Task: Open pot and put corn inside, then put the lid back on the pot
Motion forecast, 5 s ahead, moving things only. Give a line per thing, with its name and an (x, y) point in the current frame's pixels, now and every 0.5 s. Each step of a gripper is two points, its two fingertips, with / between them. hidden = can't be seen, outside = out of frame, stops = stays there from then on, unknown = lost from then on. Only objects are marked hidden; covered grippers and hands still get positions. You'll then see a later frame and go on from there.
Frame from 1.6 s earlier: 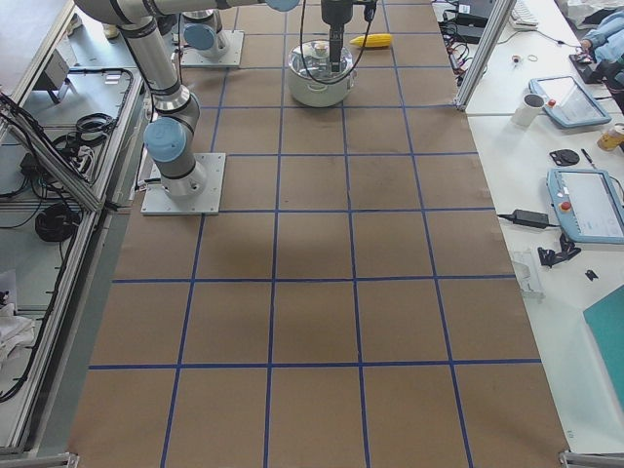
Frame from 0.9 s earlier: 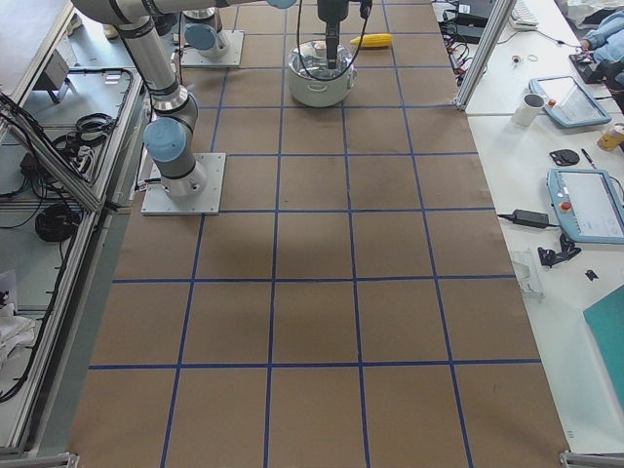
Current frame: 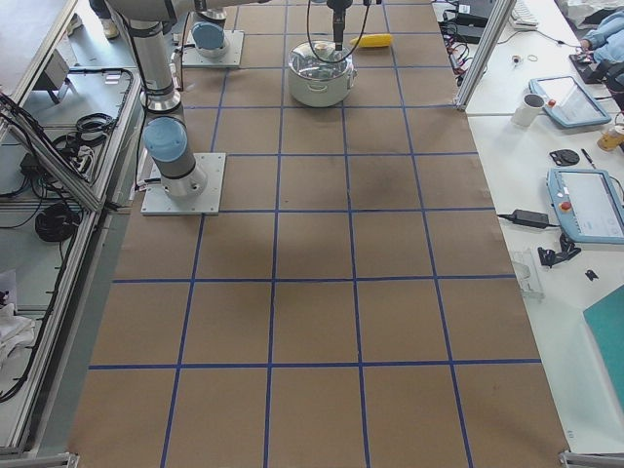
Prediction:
yellow corn cob: (371, 41) (371, 41) (371, 41) (372, 41) (372, 38) (373, 35) (372, 30) (366, 10) (349, 33) (334, 56) (327, 69)
robot's left gripper: outside/(374, 8) (374, 24)/(380, 35) (374, 31)/(380, 42) (375, 37)/(380, 47) (376, 41)/(380, 50) (378, 42)/(381, 47) (379, 25)/(382, 30) (372, 17)/(375, 21) (356, 46)/(357, 51) (341, 59)/(342, 64) (334, 63)/(334, 68)
robot's right gripper: (340, 34)/(339, 51) (333, 35)/(331, 50) (327, 44)/(325, 57) (324, 49)/(322, 58) (322, 49)/(321, 57) (323, 48)/(322, 56) (331, 42)/(330, 50) (327, 43)/(327, 53) (317, 48)/(317, 58) stops

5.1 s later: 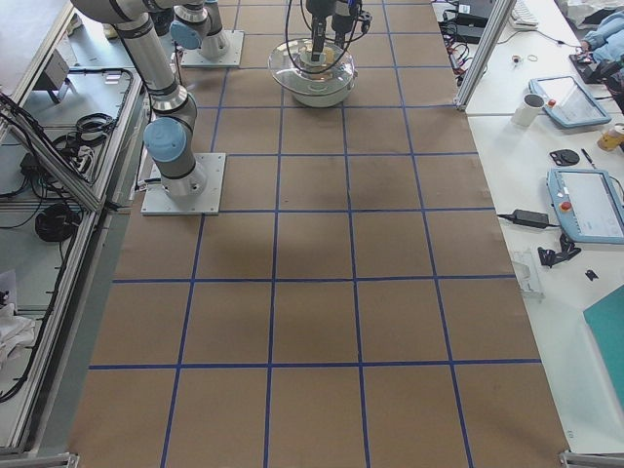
glass pot lid: (311, 66) (311, 66) (311, 66) (313, 64) (319, 55) (321, 52) (321, 52) (321, 53) (319, 56) stops
robot's left gripper: (332, 64)/(332, 69) (331, 59)/(330, 70) (333, 45)/(333, 59) (347, 9)/(349, 21) outside outside stops
robot's right gripper: (315, 49)/(315, 59) (315, 49)/(315, 59) (315, 49)/(315, 59) (315, 49)/(315, 59) (319, 45)/(319, 55) (324, 37)/(323, 46) (326, 40)/(324, 48) (323, 44)/(321, 52) (322, 48)/(320, 56) stops

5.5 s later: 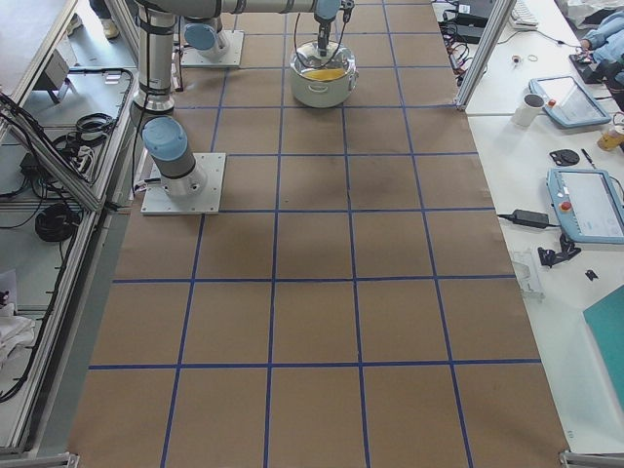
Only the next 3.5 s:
robot's right gripper: (326, 50)/(324, 58) (327, 46)/(325, 57) (331, 33)/(328, 49) (327, 29)/(324, 46) (322, 34)/(321, 51) stops

